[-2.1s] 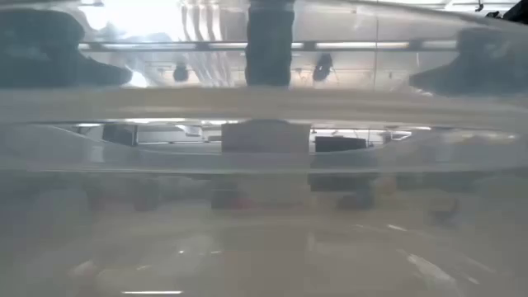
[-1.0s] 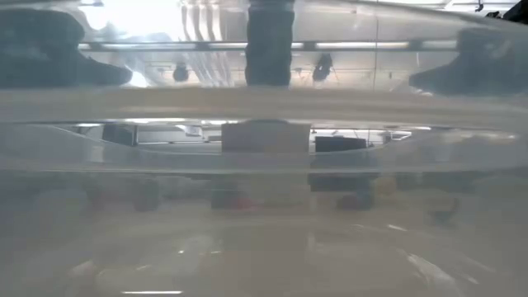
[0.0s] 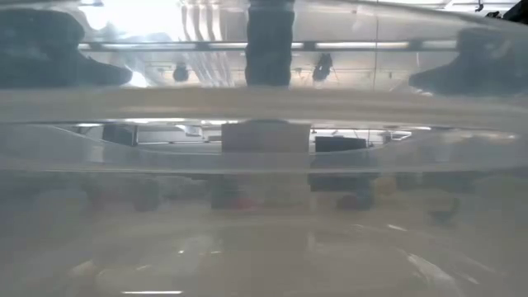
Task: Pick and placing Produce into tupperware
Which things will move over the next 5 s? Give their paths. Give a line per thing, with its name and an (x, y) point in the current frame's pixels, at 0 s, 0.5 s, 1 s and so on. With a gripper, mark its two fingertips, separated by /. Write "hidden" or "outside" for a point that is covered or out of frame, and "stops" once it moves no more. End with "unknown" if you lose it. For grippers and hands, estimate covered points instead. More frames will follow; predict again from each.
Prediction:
robot's left gripper: (125, 80)/(125, 80) (125, 80)/(125, 80) (125, 80)/(125, 80) (125, 79)/(125, 79) (126, 76)/(126, 76) (130, 69)/(130, 69) (131, 61)/(131, 61) stops
robot's right gripper: (384, 82)/(384, 82) (384, 82)/(384, 82) (384, 82)/(384, 82) (384, 81)/(383, 81) (386, 54)/(383, 58) outside/(406, 10) (424, 34)/(411, 51) (467, 58)/(456, 76) (468, 72)/(456, 85) (470, 116)/(450, 124) (475, 155)/(454, 151)

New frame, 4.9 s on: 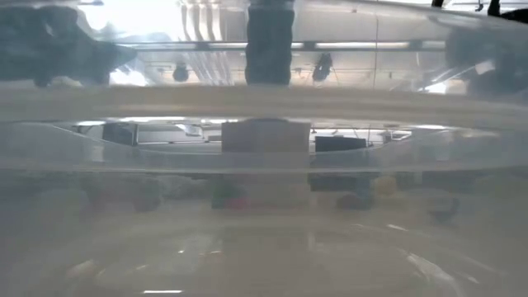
yellow lemon: (500, 190) (500, 190) (500, 190) (500, 190) (499, 188) (474, 145) (406, 40) (337, 39) (308, 111) (306, 144) (311, 166)
robot's right gripper: (475, 151)/(454, 148) (474, 169)/(453, 164) (469, 190)/(451, 181) (467, 190)/(453, 183) (467, 189)/(454, 183) (427, 128)/(417, 133) (361, 36)/(351, 57) (296, 29)/(286, 55) (268, 107)/(262, 118) (274, 118)/(267, 127) (274, 117)/(268, 127)

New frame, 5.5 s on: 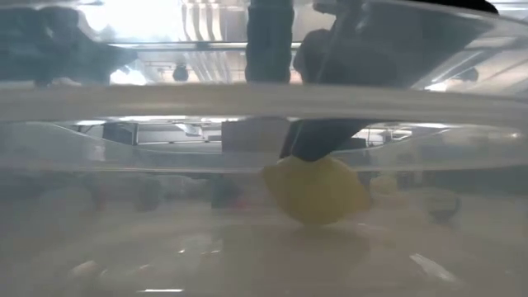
yellow lemon: (317, 189) (329, 191) stops
long yellow-orange vegetable: (398, 200) (398, 200) (398, 200) (398, 200) (398, 200) (398, 200) (398, 200) (398, 200) (398, 200) (389, 172) (356, 65)
robot's right gripper: (274, 116)/(266, 128) (245, 7)/(247, 34) (313, 6)/(312, 10) (359, 91)/(362, 85) (359, 119)/(362, 122) (360, 171)/(362, 168) (357, 191)/(360, 185) (359, 193)/(361, 191) (361, 193)/(361, 193) (353, 166)/(353, 166) (326, 61)/(326, 61)

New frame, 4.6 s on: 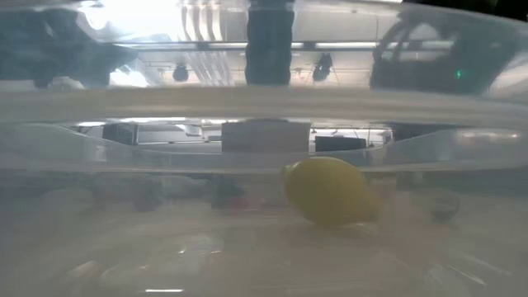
long yellow-orange vegetable: (388, 167) (351, 49) (303, 50) (262, 47) (250, 100) (248, 140) (253, 155) (257, 179) (261, 203) (262, 215) (259, 215)
robot's left gripper: (132, 59)/(132, 59) (132, 57)/(132, 57) (132, 56)/(132, 56) (131, 48)/(131, 48) (131, 49)/(131, 49) (130, 41)/(130, 41) (130, 43)/(130, 43) (131, 44)/(131, 44) (131, 44)/(131, 44) (131, 44)/(131, 44) (143, 48)/(143, 48)
robot's right gripper: (349, 157)/(349, 157) (324, 46)/(324, 46) (295, 48)/(295, 48) (263, 43)/(263, 43) (257, 115)/(257, 115) (251, 113)/(251, 113) (257, 119)/(257, 119) (257, 117)/(256, 121) (250, 112)/(250, 119) (310, 47)/(309, 50) (373, 86)/(375, 87)

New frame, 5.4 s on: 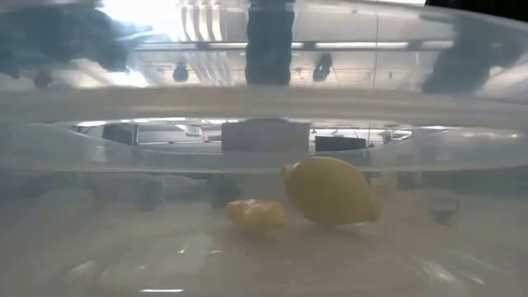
dark purple plum: (460, 185) (460, 185) (460, 185) (460, 185) (460, 185) (460, 185) (447, 157) (388, 43) (359, 82) (331, 121) (328, 129)
robot's right gripper: (391, 91)/(386, 102) (414, 129)/(398, 141) (414, 176)/(395, 180) (414, 184)/(395, 186) (414, 189)/(399, 189) (410, 190)/(403, 190) (393, 160)/(387, 162) (336, 36)/(329, 48) (294, 72)/(288, 80) (287, 108)/(281, 111) (291, 107)/(282, 113)

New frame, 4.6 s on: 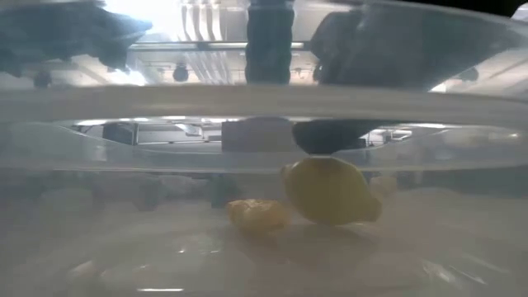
dark purple plum: (325, 129) (328, 130) (410, 193) (455, 230) stops
robot's right gripper: (289, 108)/(282, 112) (291, 107)/(282, 112) (291, 105)/(281, 111) (315, 46)/(311, 49) (342, 95)/(343, 92) (349, 108)/(364, 108) (340, 129)/(363, 133) (344, 163)/(371, 164) (345, 167)/(373, 167) (348, 179)/(376, 179) (348, 185)/(377, 184)

